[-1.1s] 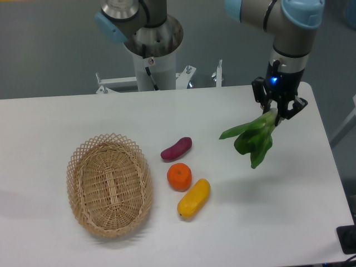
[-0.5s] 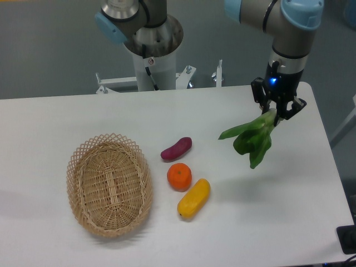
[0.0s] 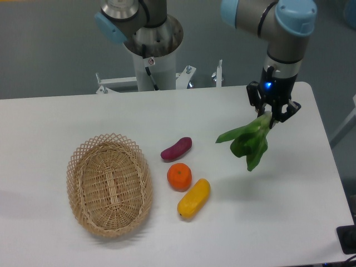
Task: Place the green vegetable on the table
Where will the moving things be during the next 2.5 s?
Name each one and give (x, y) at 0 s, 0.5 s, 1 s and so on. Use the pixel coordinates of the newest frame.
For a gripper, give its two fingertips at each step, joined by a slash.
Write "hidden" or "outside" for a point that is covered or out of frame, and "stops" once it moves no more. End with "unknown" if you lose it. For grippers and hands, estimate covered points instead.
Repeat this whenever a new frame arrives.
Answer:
green leafy vegetable: (250, 139) (243, 163) (244, 172) (244, 175) (243, 178) (243, 181)
gripper: (271, 125)/(259, 118) (262, 145)/(250, 139) (265, 156)/(254, 150) (262, 158)/(252, 152) (273, 160)/(248, 145) (296, 166)/(267, 152)

